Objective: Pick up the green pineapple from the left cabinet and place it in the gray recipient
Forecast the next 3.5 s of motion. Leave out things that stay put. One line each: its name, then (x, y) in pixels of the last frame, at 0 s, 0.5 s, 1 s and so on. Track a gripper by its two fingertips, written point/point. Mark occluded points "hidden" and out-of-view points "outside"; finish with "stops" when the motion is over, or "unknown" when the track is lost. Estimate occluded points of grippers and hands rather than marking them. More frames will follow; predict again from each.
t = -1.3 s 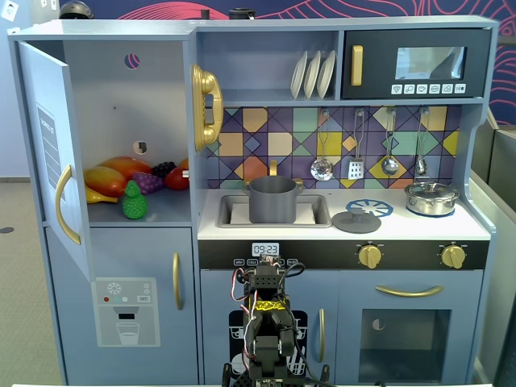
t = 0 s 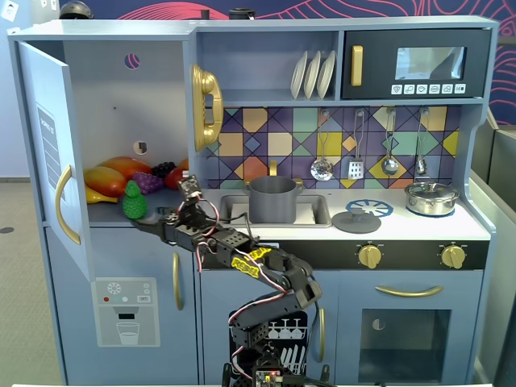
green toy pineapple: (134, 202) (134, 202) (132, 198) (184, 171) (237, 145) hidden hidden hidden
black robot gripper: (131, 223)/(155, 209) (122, 213)/(152, 201) (117, 206)/(141, 197) (171, 173)/(195, 166) (232, 145)/(257, 141) (259, 162)/(282, 163) (260, 190)/(279, 191) (261, 218)/(275, 218)

